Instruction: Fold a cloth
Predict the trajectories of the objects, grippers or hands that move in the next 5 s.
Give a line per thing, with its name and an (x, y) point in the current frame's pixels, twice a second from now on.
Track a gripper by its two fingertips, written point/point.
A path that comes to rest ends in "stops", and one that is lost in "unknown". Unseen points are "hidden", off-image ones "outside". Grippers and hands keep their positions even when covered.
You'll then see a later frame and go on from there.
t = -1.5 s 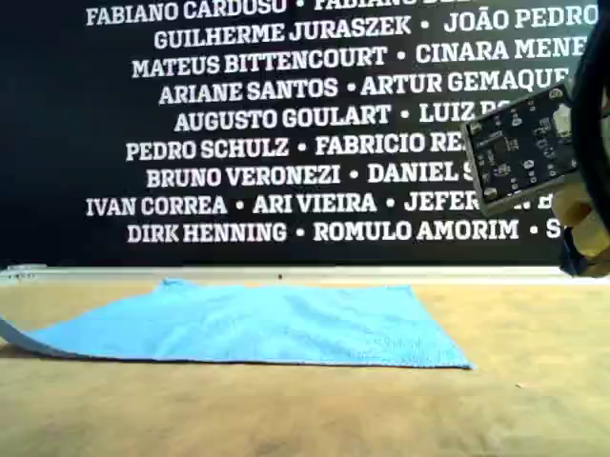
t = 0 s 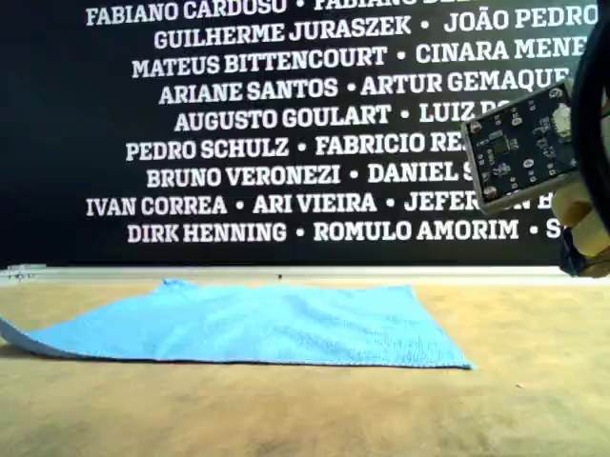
left gripper: outside outside outside outside outside outside outside (14, 352)/(59, 310) (17, 351)/(61, 311) (19, 351)/(63, 312) (21, 350)/(51, 328)
right gripper: (566, 271)/(564, 262) (563, 269)/(562, 259) (560, 266)/(559, 257) (552, 261)/(551, 253) (526, 244)/(525, 236) (504, 236)/(499, 218) (492, 326)/(477, 278) (463, 374)/(446, 334) (452, 367)/(436, 329) (440, 361)/(426, 324) (434, 358)/(424, 335)

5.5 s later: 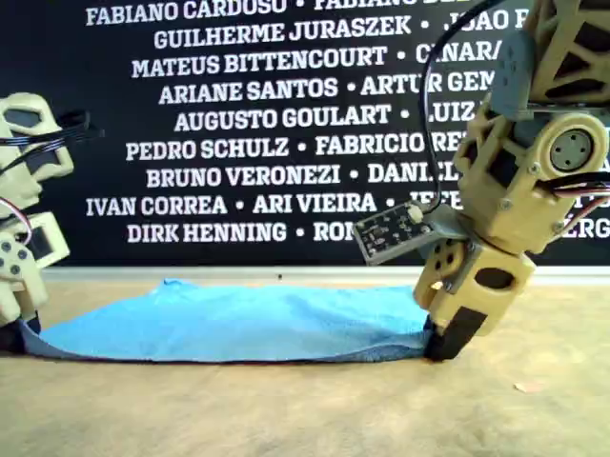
blue cloth: (250, 323) (250, 323) (248, 321) (247, 319) (251, 312) (262, 299) (274, 285) (274, 288) (270, 293) (263, 298) (260, 297)
left gripper: (21, 350)/(32, 339) (21, 350)/(32, 339) (32, 341)/(42, 331) (43, 332)/(51, 324) (65, 315)/(72, 308) (105, 287)/(111, 281) (145, 259)/(149, 253) (154, 266)/(166, 249) (152, 276)/(176, 240) (150, 273)/(172, 235) (145, 266)/(168, 229)
right gripper: (433, 357)/(428, 347) (433, 357)/(428, 347) (428, 340)/(424, 331) (424, 323)/(420, 315) (419, 298)/(415, 291) (413, 260)/(409, 254) (406, 223)/(403, 217) (414, 241)/(406, 230) (424, 251)/(409, 228) (426, 247)/(411, 220) (429, 240)/(415, 212)

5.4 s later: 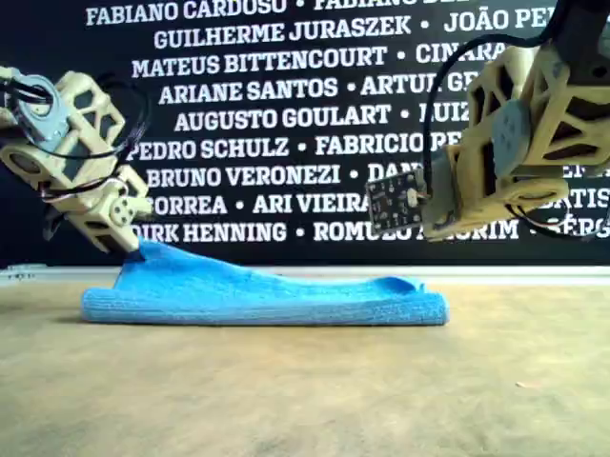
left gripper: (141, 260)/(164, 224) (135, 273)/(160, 238) (74, 235)/(107, 194) (30, 97)/(69, 64) outside outside outside outside outside outside (79, 323)/(109, 280)
right gripper: (432, 235)/(418, 206) (436, 241)/(422, 210) (454, 272)/(441, 239) (481, 181)/(469, 149) (512, 142)/(499, 112) (524, 86)/(513, 55) (530, 107)/(518, 76) (534, 149)/(522, 117) (515, 206)/(503, 172) (446, 281)/(434, 244) (439, 305)/(428, 267)

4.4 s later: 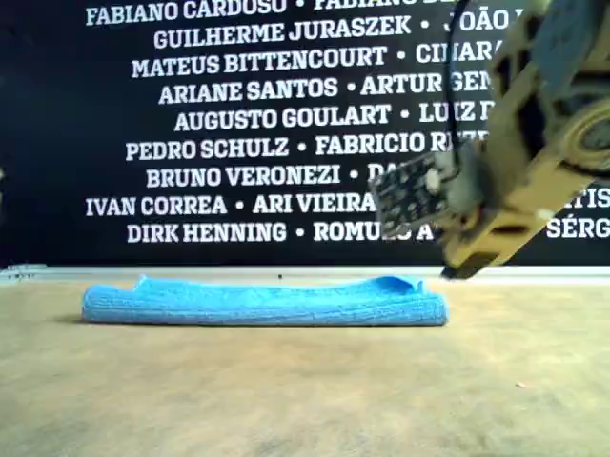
blue cloth: (265, 304) (265, 304) (268, 304) (270, 304) (268, 302) (263, 302) (257, 303) (248, 308) (235, 326) (232, 330) (232, 330)
left gripper: outside (75, 324)/(106, 280) (95, 320)/(122, 281) (104, 318)/(126, 285) (104, 318)/(118, 300) (86, 316)/(96, 306) (58, 312)/(66, 302) (27, 317)/(35, 308) (4, 328)/(24, 299) outside outside
right gripper: (447, 276)/(436, 239) (441, 303)/(430, 265) (432, 314)/(421, 278) (430, 322)/(419, 292) (430, 325)/(423, 308) (434, 319)/(430, 309) (442, 307)/(437, 299) (450, 302)/(444, 294) (467, 331)/(454, 306) (487, 272)/(471, 225) (494, 198)/(483, 155)

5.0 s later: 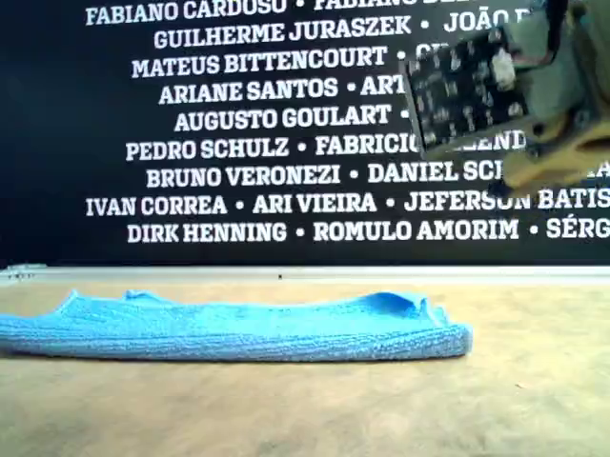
blue cloth: (232, 330) (232, 330) (232, 330) (231, 330) (230, 330) (227, 330) (205, 319) (166, 310) (151, 315) (141, 321) (135, 324)
right gripper: (495, 193)/(484, 150) (489, 290)/(473, 247) (476, 350)/(458, 307) (454, 345)/(440, 313) (433, 349)/(424, 330) (412, 348)/(407, 338) (281, 280)/(275, 273) (157, 237)/(152, 230) (128, 242)/(120, 232) (112, 255)/(101, 241) (162, 246)/(154, 237)

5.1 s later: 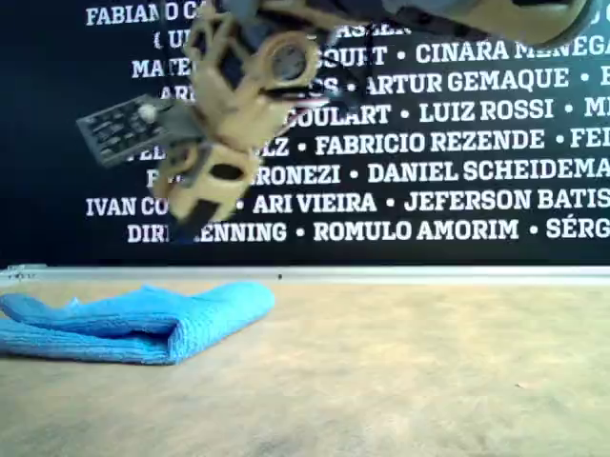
right gripper: (179, 242)/(173, 234) (336, 189)/(330, 181) (431, 158)/(425, 149) outside outside (587, 152)/(584, 143) outside outside outside outside outside

